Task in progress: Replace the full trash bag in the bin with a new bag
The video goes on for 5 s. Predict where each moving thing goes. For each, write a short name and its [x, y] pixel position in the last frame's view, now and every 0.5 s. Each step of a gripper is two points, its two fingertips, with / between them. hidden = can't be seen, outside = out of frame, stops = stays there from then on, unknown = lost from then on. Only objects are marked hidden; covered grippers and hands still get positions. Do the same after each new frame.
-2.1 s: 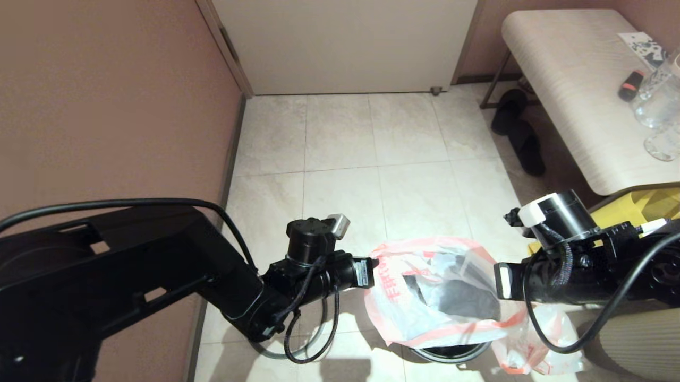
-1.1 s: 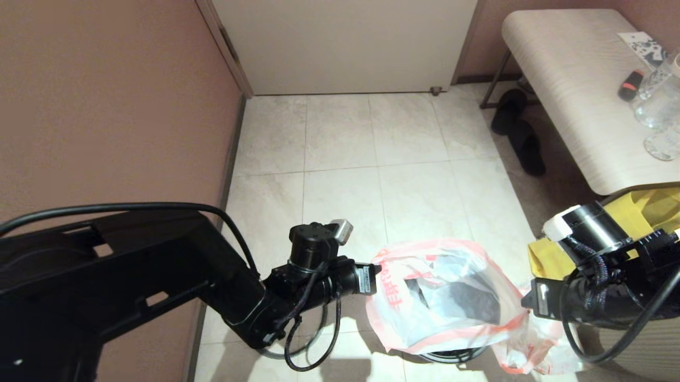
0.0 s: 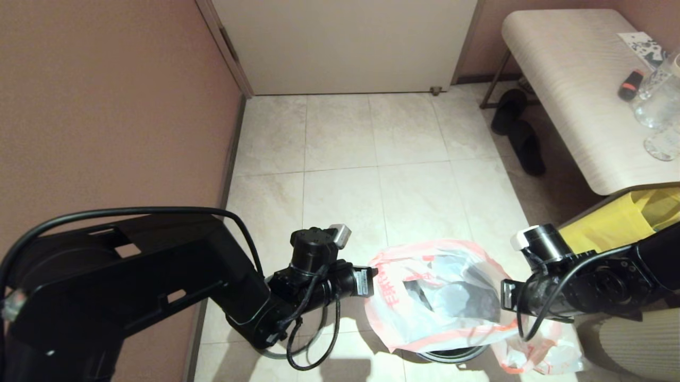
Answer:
empty white trash bag with red print: [441, 297] [440, 309] [434, 316] [428, 317] [415, 298] [411, 270] [411, 259] stops
black trash bin: [436, 307] [434, 304] [435, 303] [435, 303] [422, 288] [412, 265] [409, 257] stops
robot's left gripper: [374, 269]/[375, 270] [367, 277]/[368, 277] [360, 295]/[360, 295] [356, 297]/[357, 297] [352, 282]/[353, 282] [348, 259]/[348, 259] [344, 252]/[344, 252] [346, 253]/[347, 253] [354, 259]/[355, 259] [352, 255]/[352, 254] [342, 253]/[360, 252]
robot's right gripper: [513, 301]/[517, 302] [530, 327]/[532, 327] [516, 348]/[517, 348] [502, 337]/[503, 337] [481, 304]/[481, 304] [460, 251]/[461, 251] [469, 233]/[470, 233] [473, 231]/[474, 231] [474, 228]/[475, 228] [475, 222]/[475, 222] [469, 219]/[481, 220]

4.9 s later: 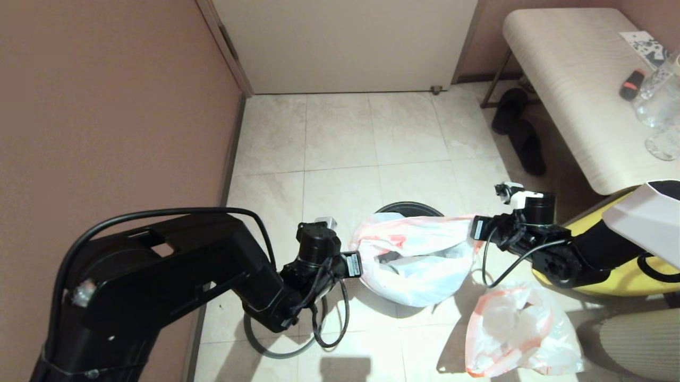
empty white trash bag with red print: [413, 258] [412, 259] [415, 258] [415, 258] [415, 258] [415, 258] [415, 258] [416, 259] [418, 263] [423, 269] [428, 274]
black trash bin: [406, 258] [406, 258] [406, 258] [406, 258] [406, 258] [406, 258] [406, 258] [406, 258] [408, 260] [412, 266] [416, 272]
robot's left gripper: [345, 253]/[357, 253] [335, 254]/[364, 253] [362, 262]/[395, 266] [388, 275]/[389, 275] [386, 278]/[388, 277] [375, 288]/[402, 285] [367, 288]/[403, 284] [363, 285]/[394, 280] [376, 285]/[380, 284] [376, 280]/[380, 280] [372, 268]/[376, 267]
robot's right gripper: [472, 219]/[478, 220] [458, 228]/[484, 229] [482, 241]/[515, 235] [505, 227]/[506, 227] [508, 224]/[509, 224] [508, 223]/[509, 223] [507, 224]/[508, 224] [506, 223]/[507, 223] [500, 231]/[501, 231] [490, 245]/[491, 245] [502, 263]/[503, 263]

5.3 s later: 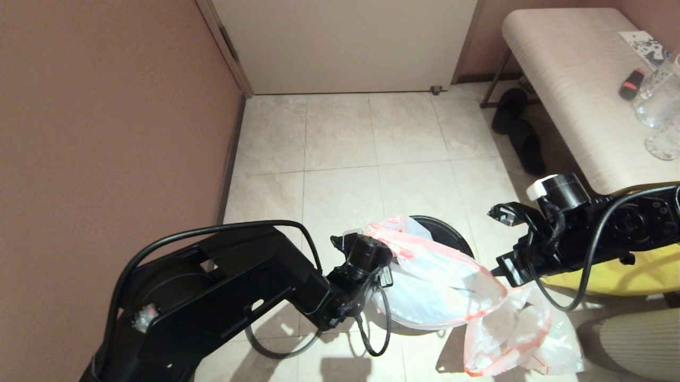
empty white trash bag with red print: [430, 277] [429, 278] [428, 279] [425, 279] [424, 279] [431, 285] [438, 295] [446, 310] stops
black trash bin: [419, 275] [419, 275] [420, 276] [420, 277] [421, 279] [427, 285] [433, 295] [440, 309] stops
robot's left gripper: [370, 267]/[374, 267] [368, 267]/[372, 266] [368, 268]/[372, 268] [371, 273]/[375, 272] [376, 281]/[380, 281] [383, 292]/[387, 292] [386, 297]/[390, 297] [390, 304]/[394, 305] [390, 304]/[394, 305] [393, 301]/[397, 302] [396, 294]/[399, 295]
robot's right gripper: [494, 271]/[495, 271] [492, 290]/[493, 290] [482, 297]/[483, 297] [474, 287]/[475, 287] [466, 257]/[467, 258] [466, 246]/[466, 246] [464, 243]/[464, 243] [457, 251]/[457, 252] [459, 243]/[460, 243] [458, 229]/[458, 229] [447, 243]/[447, 243]

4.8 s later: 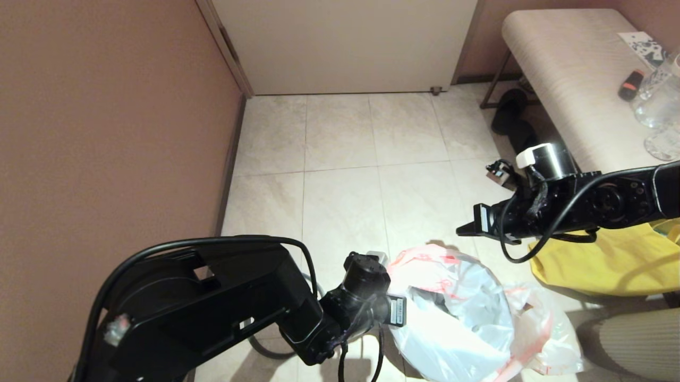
empty white trash bag with red print: [448, 314] [448, 311] [448, 311] [449, 312] [453, 315] [453, 316] [449, 318] [442, 319] [434, 312] [405, 272] [394, 274]
black trash bin: [444, 314] [444, 311] [444, 311] [445, 312] [448, 315] [449, 316] [444, 318] [436, 319] [428, 313] [404, 277] [394, 278]
robot's left gripper: [395, 297]/[399, 298] [396, 290]/[400, 291] [396, 291]/[400, 292] [397, 290]/[401, 291] [401, 292]/[404, 293] [401, 293]/[404, 294] [398, 290]/[402, 291] [392, 281]/[396, 282] [385, 275]/[389, 276] [359, 248]/[363, 248] [346, 243]/[368, 243]
robot's right gripper: [457, 231]/[458, 231] [438, 259]/[439, 259] [423, 254]/[424, 253] [417, 247]/[417, 247] [416, 241]/[417, 241] [413, 246]/[414, 246] [411, 253]/[411, 253] [419, 255]/[420, 255] [425, 251]/[426, 251] [447, 207]/[448, 207] [458, 184]/[458, 184]

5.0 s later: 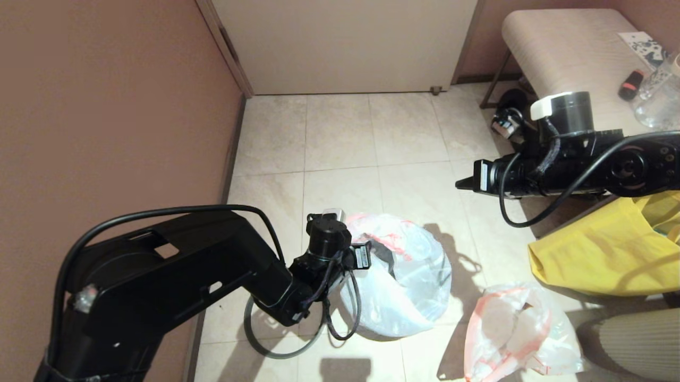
empty white trash bag with red print: [394, 274] [385, 266] [384, 265] [383, 265] [382, 265] [381, 265] [381, 265] [382, 264] [370, 266] [347, 270] [345, 269]
black trash bin: [394, 278] [384, 271] [383, 271] [383, 271] [382, 271] [381, 271] [382, 270] [382, 270] [372, 270] [354, 272] [353, 271]
robot's left gripper: [346, 243]/[368, 243] [340, 234]/[376, 235] [345, 228]/[358, 228] [342, 234]/[343, 234] [337, 262]/[337, 262] [327, 274]/[328, 274] [341, 268]/[342, 268] [375, 252]/[376, 252] [378, 265]/[379, 265] [351, 266]/[351, 266] [356, 249]/[356, 249]
robot's right gripper: [458, 184]/[458, 184] [456, 181]/[457, 181] [453, 181]/[454, 181] [453, 183]/[454, 183] [452, 184]/[453, 184] [452, 185]/[452, 185] [452, 184]/[453, 184] [464, 172]/[465, 172] stops

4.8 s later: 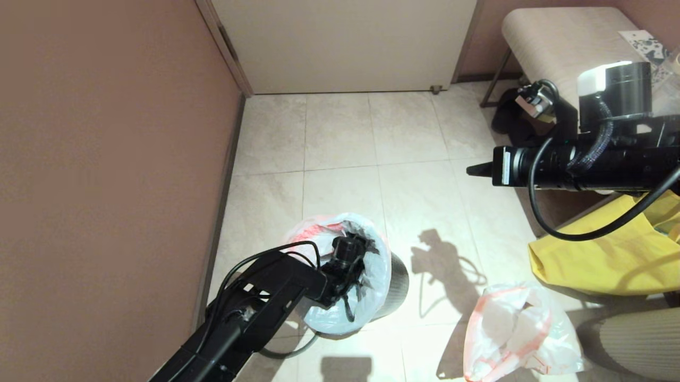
empty white trash bag with red print: [338, 274] [355, 263] [372, 252] [374, 250] stops
black trash bin: [348, 275] [361, 265] [373, 255] stops
robot's left gripper: [355, 261]/[355, 261] [362, 233]/[362, 233] [361, 222]/[362, 222] [370, 216]/[371, 216] [372, 241]/[373, 241] [389, 246]/[389, 246] [381, 220]/[382, 220] [350, 219]/[351, 219] [342, 205]/[343, 205] [333, 215]/[334, 215] [317, 213]/[318, 213]
robot's right gripper: [468, 169]/[469, 169] [468, 170]/[468, 170] [467, 169]/[468, 170] [465, 173]/[466, 173] [460, 176]/[461, 176] [456, 181]/[457, 181] [456, 181]/[457, 181] [456, 181]/[457, 181] [455, 182]/[456, 182] [452, 185]/[453, 185] [451, 186]/[451, 186]

